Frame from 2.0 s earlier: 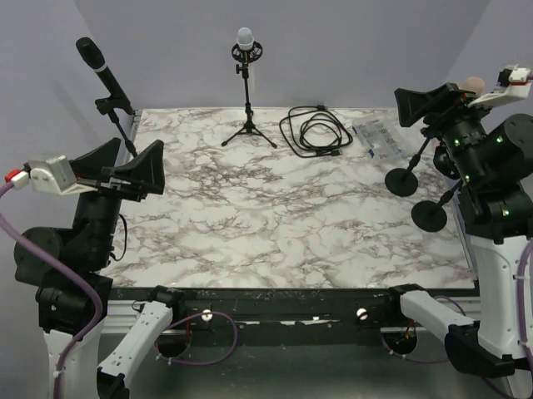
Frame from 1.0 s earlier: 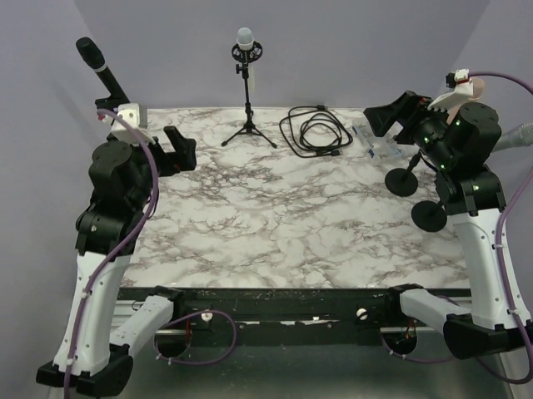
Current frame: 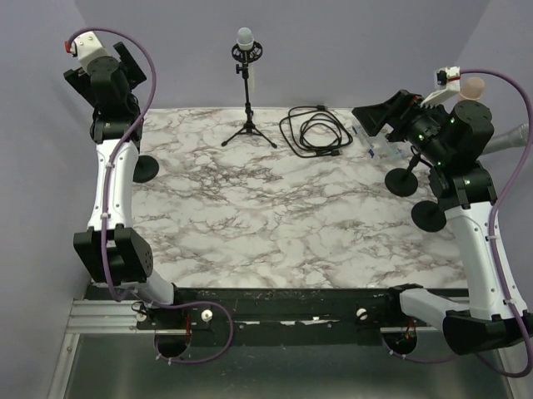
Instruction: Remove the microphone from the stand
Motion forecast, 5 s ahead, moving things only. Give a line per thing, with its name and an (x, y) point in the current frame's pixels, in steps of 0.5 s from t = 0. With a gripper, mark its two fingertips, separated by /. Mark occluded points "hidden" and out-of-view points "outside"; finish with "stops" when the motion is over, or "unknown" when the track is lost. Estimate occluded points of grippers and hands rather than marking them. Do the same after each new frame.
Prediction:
black handheld microphone: hidden hidden (104, 75) (114, 94) (156, 113) (201, 132) (210, 151) stops
black round-base microphone stand: (130, 142) (130, 142) (130, 142) (142, 157) (174, 171) (211, 194) (216, 199) stops
robot's left gripper: (90, 80)/(122, 62) (86, 74)/(117, 57) (96, 78)/(106, 72) (104, 94)/(114, 88) (160, 112)/(171, 109) (203, 131)/(215, 132) (214, 137)/(244, 147) (182, 136)/(220, 148) (137, 147)/(179, 152) (138, 148)/(180, 149) (146, 146)/(188, 149)
robot's right gripper: (356, 108)/(379, 110) (355, 109)/(378, 110) (355, 108)/(377, 108) (345, 105)/(365, 108) (282, 130)/(302, 132) (263, 141)/(285, 139) (251, 153)/(273, 144) (225, 173)/(245, 153) (205, 164)/(230, 145) (197, 166)/(221, 149) (203, 163)/(212, 154)

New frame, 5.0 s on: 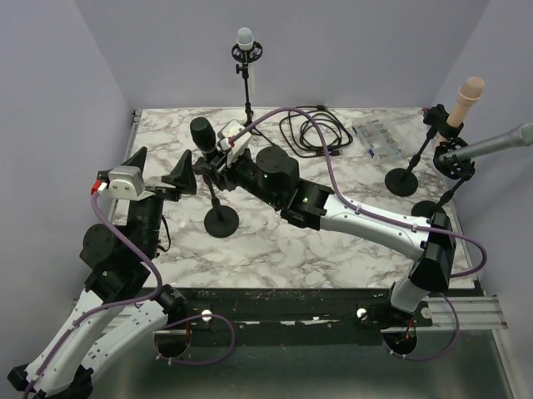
black handheld microphone: (211, 152) (224, 151) (229, 154) (232, 159) (234, 160) (233, 160) (233, 156) (251, 133) (257, 126) stops
black round-base microphone stand: (216, 200) (218, 204) (220, 210) (220, 214) (220, 214) (219, 214) (217, 214) (212, 214) stops
robot's left gripper: (147, 146)/(188, 149) (169, 167)/(205, 174) (190, 176)/(221, 194) (209, 174)/(233, 201) (209, 169)/(231, 195) (221, 179)/(228, 189) (217, 180)/(223, 187) (209, 179)/(220, 188) (190, 175)/(220, 193) (172, 164)/(201, 174) (181, 168)/(203, 176)
robot's right gripper: (202, 164)/(212, 154) (219, 167)/(222, 155) (226, 175)/(224, 163) (231, 181)/(227, 169) (231, 182)/(227, 170) (230, 182)/(226, 170) (228, 172)/(227, 161) (248, 136)/(253, 128) (247, 139)/(253, 132) (249, 143)/(254, 136) (247, 144)/(252, 136)

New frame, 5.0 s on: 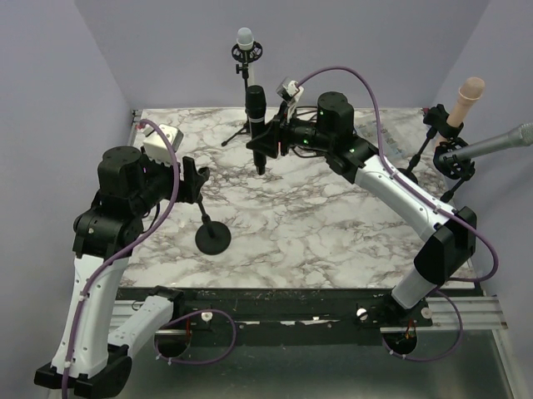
black handheld microphone: (257, 129) (257, 130) (257, 130) (261, 138) (268, 153) (276, 168) (275, 185) (270, 182) stops
robot's left gripper: (182, 169)/(204, 176) (190, 172)/(201, 176) (202, 178)/(208, 180) (210, 192)/(215, 193) (194, 192)/(222, 198) (183, 149)/(218, 159) (183, 159)/(217, 171) (182, 160)/(216, 171) (176, 158)/(211, 168) stops
robot's right gripper: (247, 144)/(252, 136) (247, 146)/(251, 138) (247, 146)/(251, 138) (247, 147)/(251, 139) (247, 147)/(252, 140) (267, 164)/(275, 163) (267, 195)/(275, 196) (265, 188)/(273, 189) (265, 184)/(274, 185) (265, 182)/(275, 184) (264, 181)/(278, 183)

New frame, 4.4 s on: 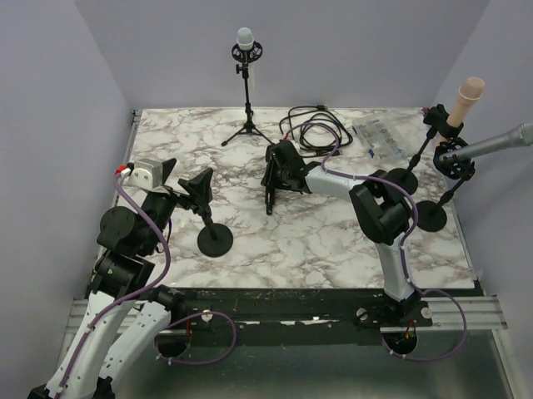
black handheld microphone: (270, 180) (269, 181) (268, 181) (267, 181) (267, 181) (267, 181) (267, 181) (267, 181) (267, 182) (257, 190) (244, 197)
black tripod stand with shock mount: (248, 96) (248, 96) (248, 96) (248, 96) (248, 96) (248, 96) (248, 97) (245, 100) (236, 109) (223, 123) (220, 132)
white microphone: (247, 57) (247, 57) (247, 57) (247, 57) (247, 57) (247, 57) (246, 58) (242, 61) (229, 69) (211, 84) (204, 96)
robot's right gripper: (265, 183)/(274, 184) (264, 181)/(277, 183) (261, 171)/(279, 173) (247, 110)/(264, 119) (246, 112)/(251, 127) (245, 106)/(245, 117) (245, 110)/(245, 116) (242, 113)/(242, 117) (234, 125)/(233, 129) (222, 140)/(222, 144) (223, 152)/(223, 156)

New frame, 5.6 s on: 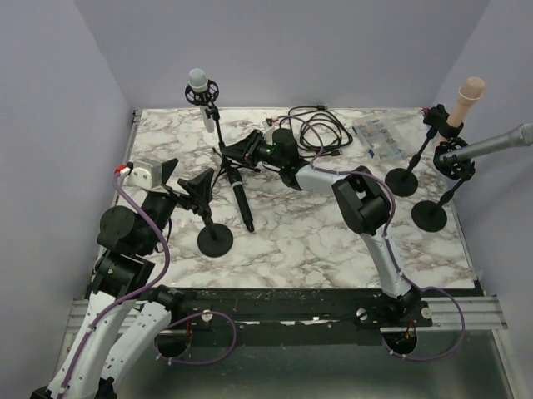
white microphone: (202, 99) (202, 96) (202, 96) (202, 96) (202, 96) (202, 96) (202, 96) (202, 96) (202, 94) (190, 57) (192, 43)
robot's left gripper: (178, 158)/(212, 167) (171, 157)/(205, 164) (158, 158)/(193, 161) (166, 152)/(199, 152) (170, 92)/(202, 90) (176, 67)/(207, 69) (188, 73)/(214, 76) (184, 73)/(208, 76) (190, 70)/(205, 72) (170, 28)/(189, 30) (154, 6)/(179, 8)
robot's right gripper: (224, 152)/(225, 155) (225, 153)/(229, 153) (231, 159)/(233, 158) (246, 178)/(263, 172) (251, 187)/(268, 182) (255, 182)/(272, 175) (256, 181)/(273, 174) (256, 181)/(273, 174) (257, 183)/(274, 176) (255, 183)/(272, 176) (255, 186)/(271, 179)

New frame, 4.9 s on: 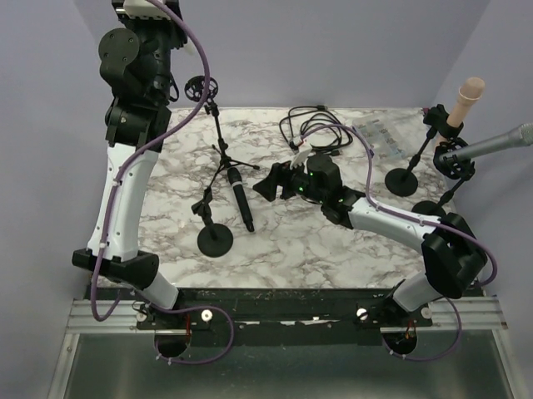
white microphone: (177, 21) (236, 106) (282, 184) (270, 192) (268, 198) (285, 200) (300, 202) (304, 203) (299, 202) (286, 202) (277, 203)
robot's left gripper: outside (216, 76)/(234, 77) (274, 156)/(288, 157) (262, 164)/(275, 165) (250, 163)/(272, 164) (240, 129)/(267, 131) (170, 137)/(208, 143) (151, 142)/(191, 144) (143, 144)/(183, 145) stops
robot's right gripper: (254, 186)/(270, 180) (275, 182)/(292, 176) (286, 176)/(304, 169) (286, 176)/(304, 169) (284, 176)/(303, 170) (282, 178)/(301, 172) (262, 176)/(283, 173) (221, 164)/(232, 170) (223, 141)/(229, 150) (223, 145)/(226, 151) (222, 145)/(224, 149)

